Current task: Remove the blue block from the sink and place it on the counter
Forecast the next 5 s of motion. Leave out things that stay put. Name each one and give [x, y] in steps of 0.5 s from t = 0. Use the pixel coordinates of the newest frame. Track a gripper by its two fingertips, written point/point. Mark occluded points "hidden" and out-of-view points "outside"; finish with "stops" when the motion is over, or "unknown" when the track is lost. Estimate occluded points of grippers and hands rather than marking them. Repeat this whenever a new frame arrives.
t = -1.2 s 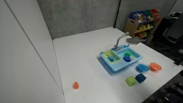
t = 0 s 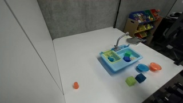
gripper: [163, 47]/[162, 52] [148, 45]/[145, 50] [143, 42]/[137, 46] [141, 42]/[133, 45] [142, 48]/[134, 50] [141, 51]/[133, 53] [141, 51]/[133, 53] [138, 53]/[130, 54] [134, 54]/[126, 55] [132, 56]/[124, 56] [129, 58]/[122, 58]

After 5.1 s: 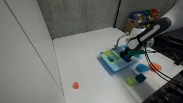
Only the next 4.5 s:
blue block: [127, 59] [126, 57] [128, 55] [128, 57] [127, 60] [126, 62] stops
gripper: [129, 58]/[122, 59] [127, 57]/[122, 57] [129, 53]/[124, 53] [132, 55]/[127, 56] [129, 58]/[124, 59] [127, 60]/[122, 61] [128, 59]/[121, 61] [133, 56]/[125, 59] [142, 49]/[132, 51] [152, 37]/[142, 39]

